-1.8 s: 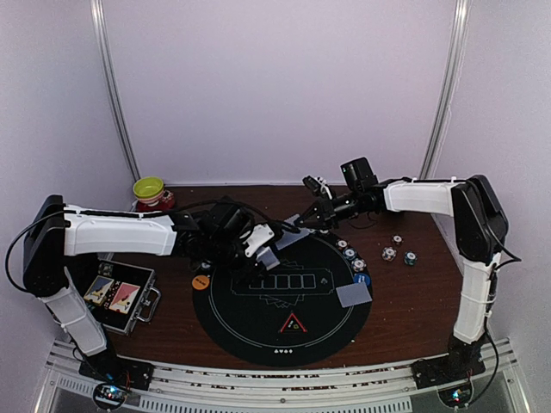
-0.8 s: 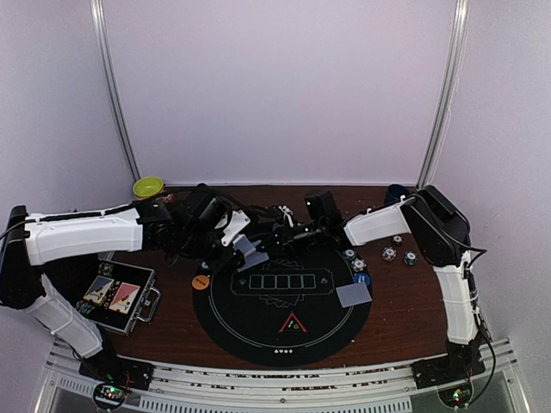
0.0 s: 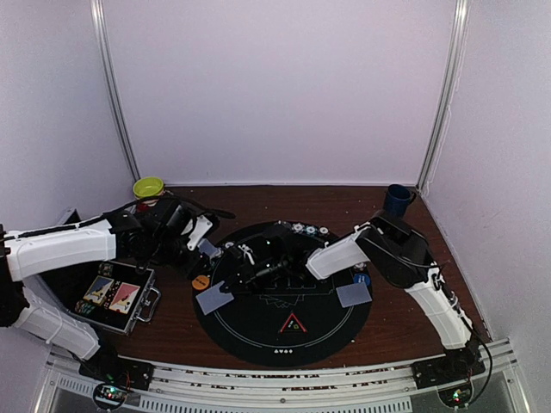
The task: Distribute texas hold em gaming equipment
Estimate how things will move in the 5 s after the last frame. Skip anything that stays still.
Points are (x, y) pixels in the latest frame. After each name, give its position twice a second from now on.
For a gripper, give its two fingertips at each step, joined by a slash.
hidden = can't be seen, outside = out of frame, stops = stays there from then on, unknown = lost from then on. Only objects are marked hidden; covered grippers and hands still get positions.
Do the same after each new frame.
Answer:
deck of blue-backed cards: (206, 249) (204, 245) (205, 246) (214, 250) (235, 250) (238, 249) (238, 249) (238, 251) (238, 252) stops
blue-backed playing card: (206, 249) (204, 245) (205, 246) (214, 250) (235, 249) (238, 248) (238, 248) stops
left gripper: (198, 247)/(202, 259) (196, 244)/(201, 256) (197, 244)/(202, 256) (205, 247)/(209, 259) (225, 247)/(229, 259) (226, 246)/(232, 258) (226, 246)/(232, 258) (226, 247)/(232, 259) (226, 248)/(232, 260) stops
right gripper: (220, 288)/(221, 291) (214, 292)/(217, 295) (226, 272)/(232, 283) (246, 220)/(255, 231) (239, 226)/(245, 238) (239, 234)/(248, 246) (235, 242)/(247, 251) (233, 242)/(245, 250) (231, 248)/(239, 253) (232, 249)/(237, 252) (238, 245)/(240, 248)

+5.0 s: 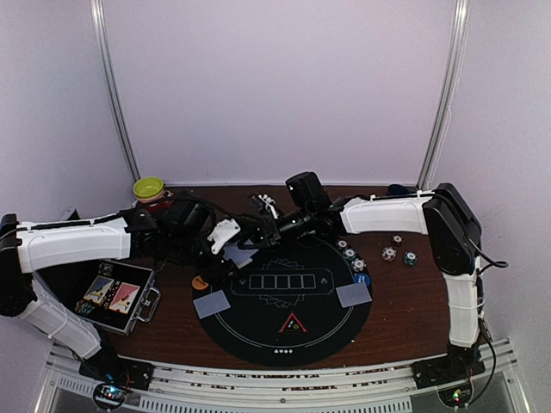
blue-backed playing card: (240, 252) (241, 251) (242, 250) (265, 216) (275, 211) (279, 225) (278, 235) (274, 241) (266, 243) stops
right gripper: (238, 245)/(240, 249) (243, 238)/(245, 241) (244, 237)/(245, 240) (272, 206)/(273, 208) (283, 202)/(284, 205) (287, 217)/(287, 220) (286, 229)/(288, 232) (284, 237)/(286, 240) (279, 241)/(281, 244) (275, 238)/(281, 245) (274, 235)/(282, 245)

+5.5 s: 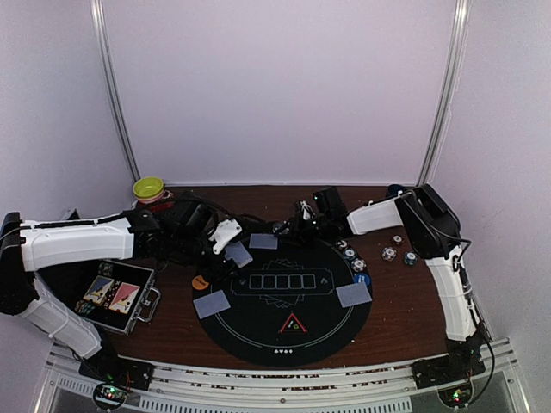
right gripper: (275, 235)/(283, 245) (261, 240)/(272, 248) (248, 245)/(262, 251) (248, 247)/(262, 251) (249, 248)/(265, 249) (252, 245)/(266, 247) (248, 239)/(262, 243) (255, 243)/(270, 251) (261, 246)/(276, 259) (256, 244)/(271, 260) (252, 241)/(266, 254)

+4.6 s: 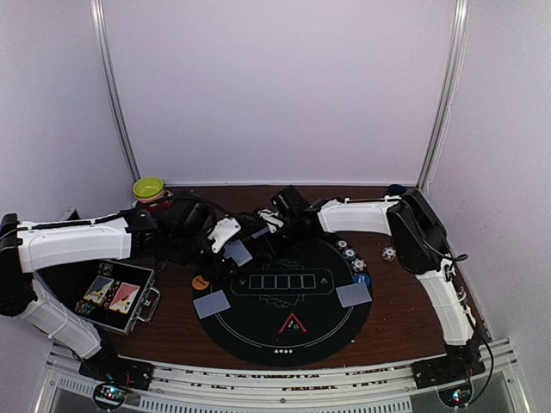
blue-backed playing card: (237, 252) (237, 251) (237, 251) (237, 251) (238, 253) (238, 253) (238, 253) (239, 254) (241, 253) (248, 253) (290, 262)
right gripper: (255, 244)/(269, 260) (251, 241)/(265, 253) (254, 223)/(269, 233) (256, 229)/(267, 237) (241, 246)/(253, 255) (231, 254)/(241, 259) (233, 253)/(239, 257) (235, 252)/(238, 255) (241, 249)/(243, 251) (251, 246)/(253, 249) (293, 254)/(295, 257)

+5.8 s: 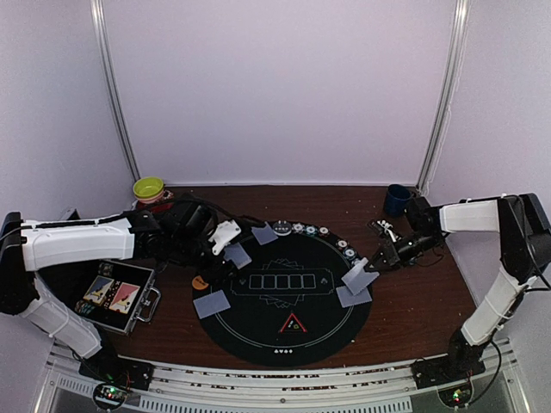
blue-backed playing card: (360, 276) (361, 281) (361, 287) (357, 294) (356, 295) (356, 295) (356, 295) (356, 295) (356, 298) (356, 302) (356, 304)
right gripper: (364, 268)/(366, 270) (366, 272)/(367, 274) (366, 277)/(368, 280) (364, 286)/(367, 289) (361, 283)/(367, 287) (346, 275)/(355, 276) (337, 285)/(346, 284) (338, 288)/(346, 288) (341, 294)/(349, 294) (340, 286)/(350, 285) (309, 245)/(319, 248)

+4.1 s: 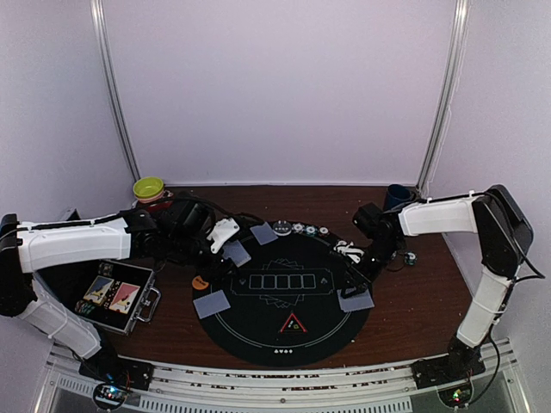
blue-backed playing card: (235, 252) (235, 252) (235, 252) (236, 253) (237, 254) (237, 255) (237, 255) (238, 255) (241, 255) (243, 254) (254, 240)
right gripper: (342, 295)/(350, 295) (339, 283)/(350, 282) (294, 228)/(305, 232) (256, 230)/(267, 238) (239, 245)/(251, 254) (232, 252)/(243, 258) (229, 255)/(237, 259) (232, 255)/(236, 258) (239, 251)/(242, 254) (245, 249)/(246, 252) (258, 233)/(259, 236)

